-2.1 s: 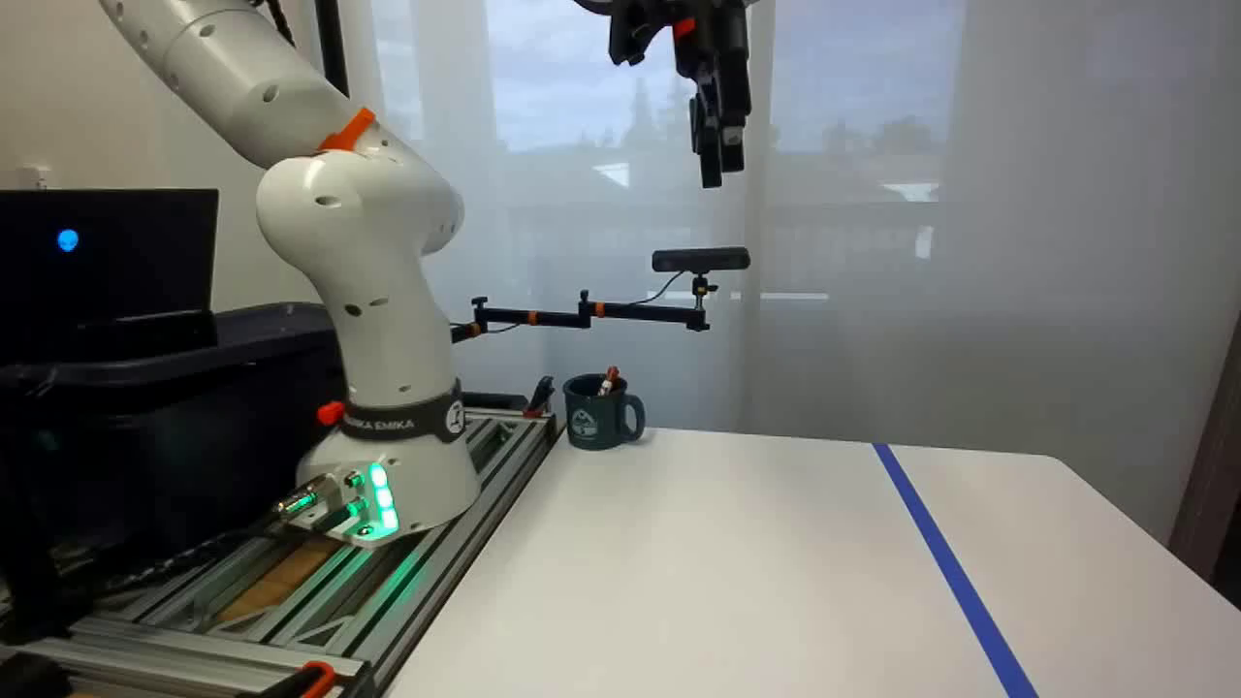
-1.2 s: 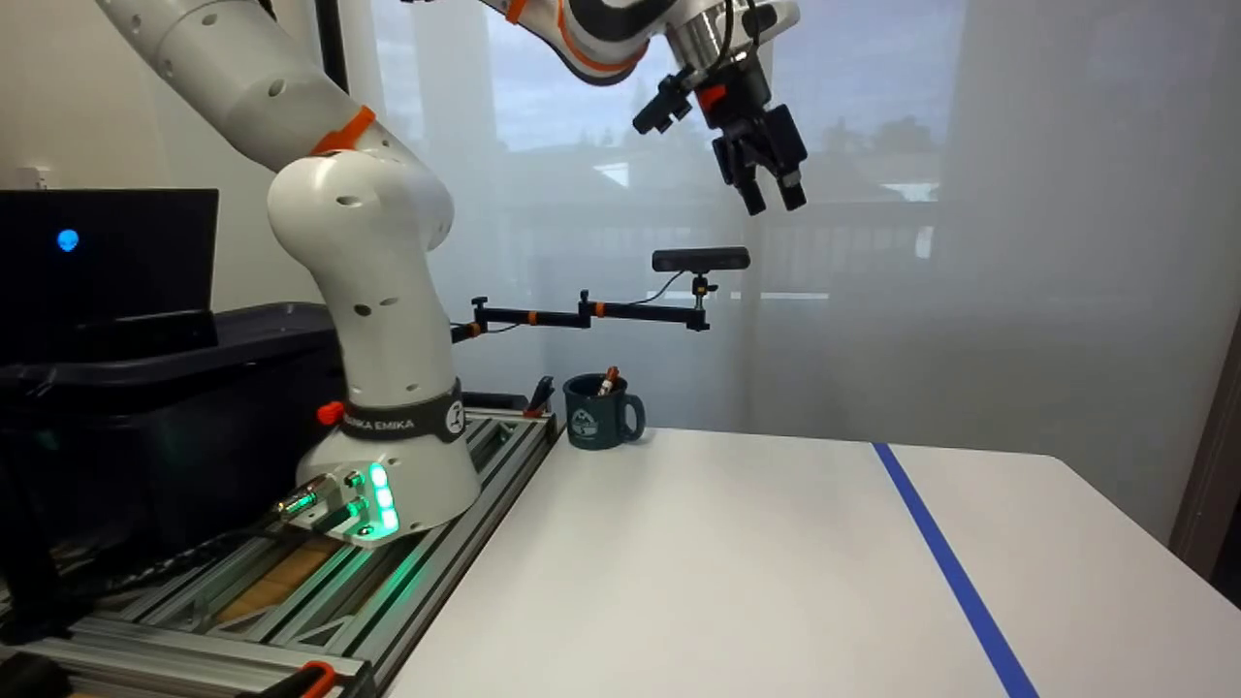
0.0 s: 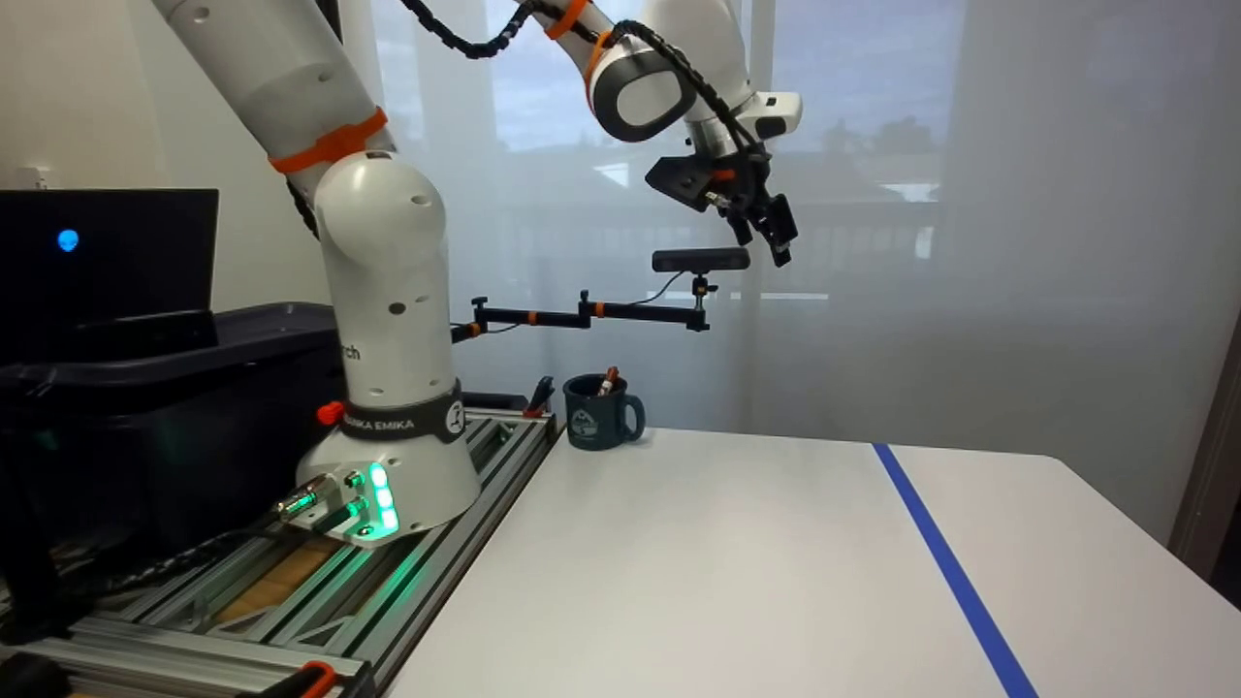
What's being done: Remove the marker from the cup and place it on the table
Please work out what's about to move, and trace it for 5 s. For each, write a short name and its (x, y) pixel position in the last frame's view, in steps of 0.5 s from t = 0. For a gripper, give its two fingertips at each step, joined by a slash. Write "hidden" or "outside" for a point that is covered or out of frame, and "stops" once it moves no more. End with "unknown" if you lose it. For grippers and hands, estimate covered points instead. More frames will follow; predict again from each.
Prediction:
gripper: (782, 261)/(747, 243) (724, 288)/(694, 263) (685, 284)/(663, 263) (693, 330)/(675, 308) (705, 341)/(687, 319) (694, 335)/(680, 311) (673, 341)/(662, 317) (654, 349)/(644, 325) (630, 361)/(624, 339) stops

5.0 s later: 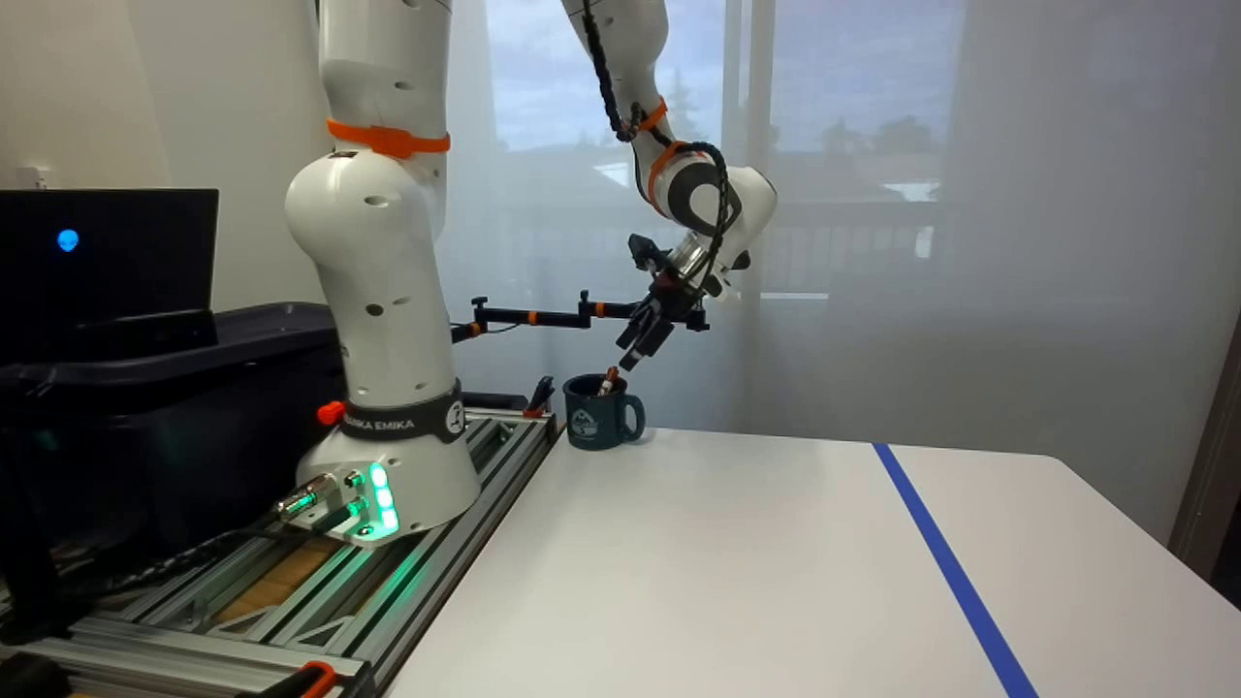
gripper: (625, 367)/(621, 347) (609, 371)/(605, 353) (605, 373)/(602, 360) (607, 374)/(605, 363) (615, 369)/(612, 359) (613, 370)/(611, 361) (608, 375)/(606, 366) (604, 378)/(603, 369) (602, 379)/(602, 372) (605, 380)/(605, 373) (615, 385)/(616, 378)

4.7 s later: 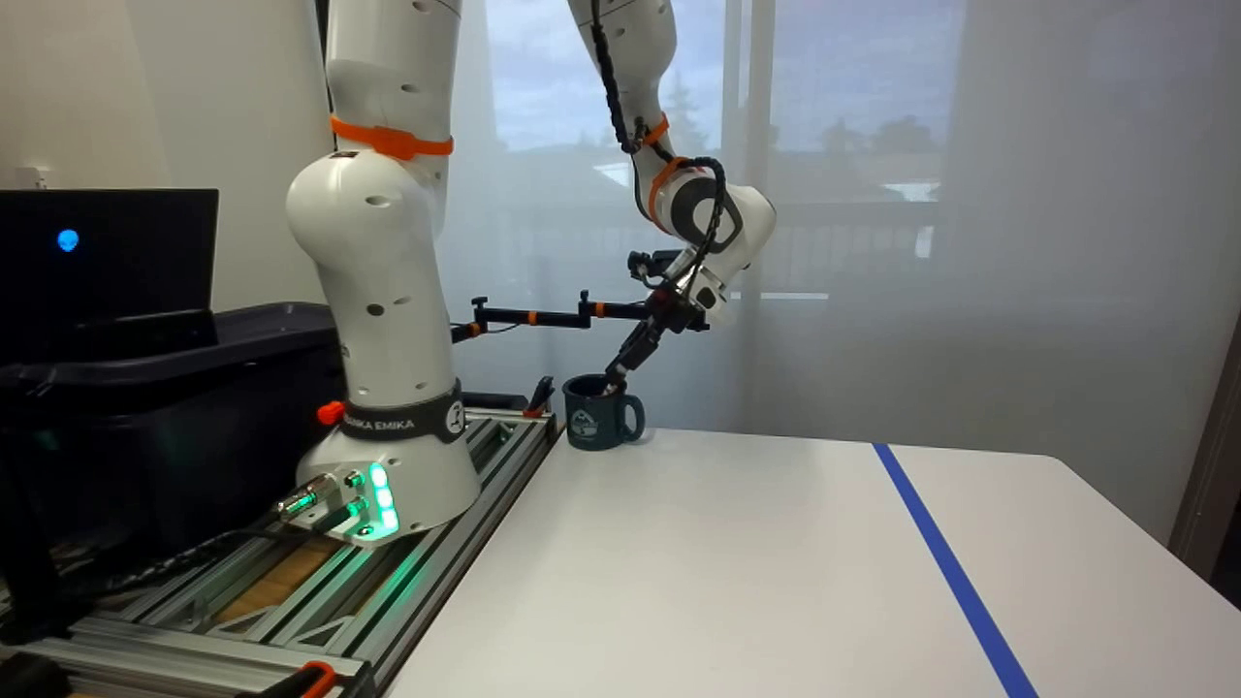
orange and white marker: (603, 399) (605, 399) (605, 399) (605, 399) (613, 384) (622, 367) (625, 351) (637, 341) (657, 333) (663, 347) (654, 379)
gripper: (610, 382)/(610, 375) (617, 386)/(617, 379) (617, 385)/(617, 381) (618, 384)/(618, 380) (624, 373)/(623, 369) (635, 350)/(634, 347) (635, 329)/(634, 325) (625, 330)/(627, 324) (662, 315)/(665, 308) (665, 332)/(670, 325) (653, 367)/(660, 361)

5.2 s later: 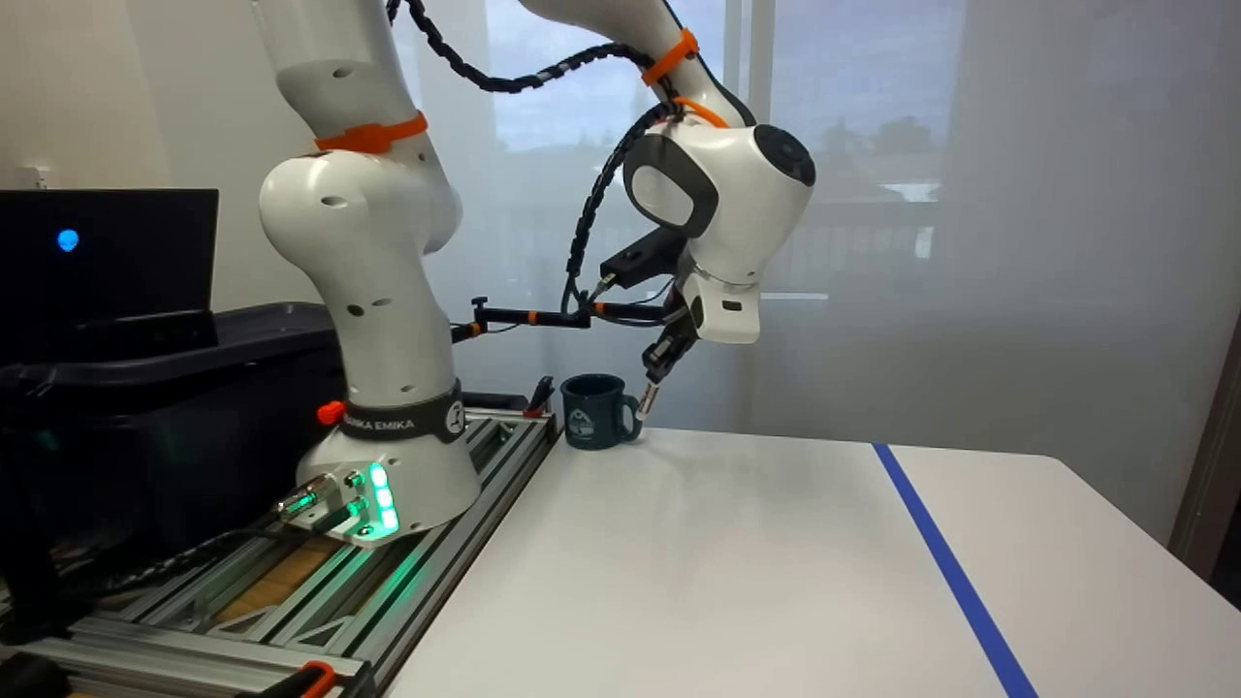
orange and white marker: (650, 392) (640, 414) (629, 432) (618, 453) (627, 467) (647, 478) (657, 493) (667, 520) (666, 533) stops
gripper: (652, 379)/(659, 372) (645, 399)/(652, 393) (632, 417)/(640, 412) (622, 438)/(631, 433) (641, 459)/(648, 453) (667, 472)/(673, 465) (679, 481)/(684, 473) (692, 495)/(703, 465) (695, 460)/(697, 426) (680, 420)/(679, 392) (678, 421)/(677, 393)

